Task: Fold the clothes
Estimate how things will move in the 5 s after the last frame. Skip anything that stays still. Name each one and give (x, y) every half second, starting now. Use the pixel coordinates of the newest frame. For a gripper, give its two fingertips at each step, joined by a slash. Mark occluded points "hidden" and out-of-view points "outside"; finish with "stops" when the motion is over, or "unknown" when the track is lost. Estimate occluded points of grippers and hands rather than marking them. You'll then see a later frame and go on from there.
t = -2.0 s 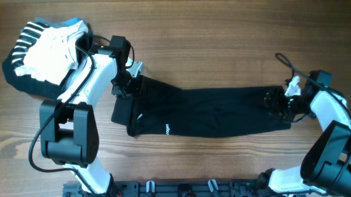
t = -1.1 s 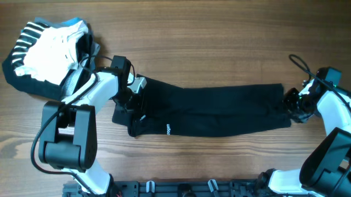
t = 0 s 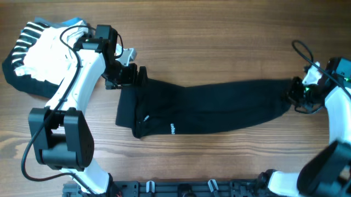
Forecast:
black pants: (200, 107) (183, 108) (176, 108) (176, 108) (176, 108) (176, 108) (177, 108) (175, 107) (168, 104) (179, 105) (181, 104)
robot's left gripper: (126, 86)/(148, 85) (108, 70)/(133, 67) (105, 69)/(130, 65) (113, 92)/(135, 88) (116, 95)/(138, 91) (126, 107)/(147, 104) (110, 108)/(130, 102) (139, 109)/(154, 110) (136, 106)/(136, 106) (168, 87)/(170, 87) (189, 101)/(196, 102)
robot's right gripper: (280, 92)/(281, 93) (212, 96)/(213, 96) (195, 95)/(203, 95) (208, 107)/(209, 107) (187, 113)/(188, 112) (220, 98)/(225, 100) (220, 99)/(225, 100) (219, 98)/(225, 99) (219, 98)/(225, 99) (219, 98)/(225, 99) (221, 95)/(231, 98)

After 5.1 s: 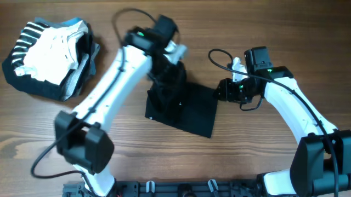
black pants: (181, 104) (185, 104) (189, 105) (192, 105) (193, 106) (194, 106) (195, 107) (195, 107) (195, 107) (195, 107) (198, 108)
robot's left gripper: (176, 86)/(184, 88) (136, 78)/(146, 78) (135, 75)/(146, 75) (138, 76)/(153, 75) (171, 84)/(180, 86) (187, 91)/(191, 91) (174, 87)/(186, 87) (169, 108)/(175, 108) (159, 120)/(169, 120) (158, 85)/(179, 87) (177, 102)/(195, 101)
robot's right gripper: (214, 95)/(224, 96) (171, 95)/(186, 95) (185, 104)/(186, 104) (214, 114)/(214, 114) (220, 113)/(224, 114) (222, 112)/(226, 114) (217, 108)/(222, 109) (208, 115)/(209, 115) (210, 117)/(212, 117) (211, 101)/(222, 102) (219, 112)/(220, 112)

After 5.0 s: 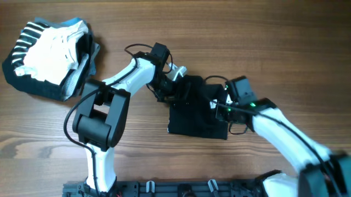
black pants: (198, 108) (198, 107) (172, 91) (67, 26) (54, 43) (49, 50) stops
robot's left gripper: (177, 102)/(195, 101) (183, 101)/(199, 102) (177, 101)/(178, 101) (45, 25)/(46, 24) (19, 63)/(30, 43) outside/(21, 28) (26, 68)/(46, 51) outside/(24, 26) (41, 43)/(75, 38) (27, 71)/(76, 76) (25, 81)/(76, 86)
robot's right gripper: (219, 112)/(220, 112) (217, 111)/(217, 111) (221, 109)/(223, 109) (221, 96)/(225, 96) (221, 97)/(224, 97) (219, 96)/(227, 97) (220, 98)/(227, 99) (218, 99)/(225, 99) (230, 85)/(238, 84) (246, 102)/(279, 93) (267, 92)/(295, 100)

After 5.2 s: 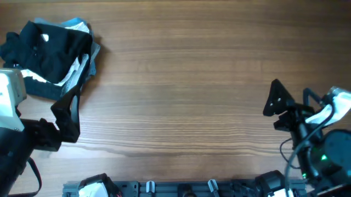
robot's left gripper: (25, 81)/(77, 87) (25, 81)/(77, 87) (25, 81)/(77, 87) (25, 81)/(77, 87) (25, 81)/(77, 87) (26, 83)/(77, 88) (65, 63)/(106, 76) (96, 96)/(128, 106) (104, 102)/(132, 111) stops
robot's right gripper: (273, 84)/(303, 92) (264, 101)/(291, 102) (254, 99)/(273, 103) (259, 97)/(268, 104) (275, 96)/(254, 105) stops

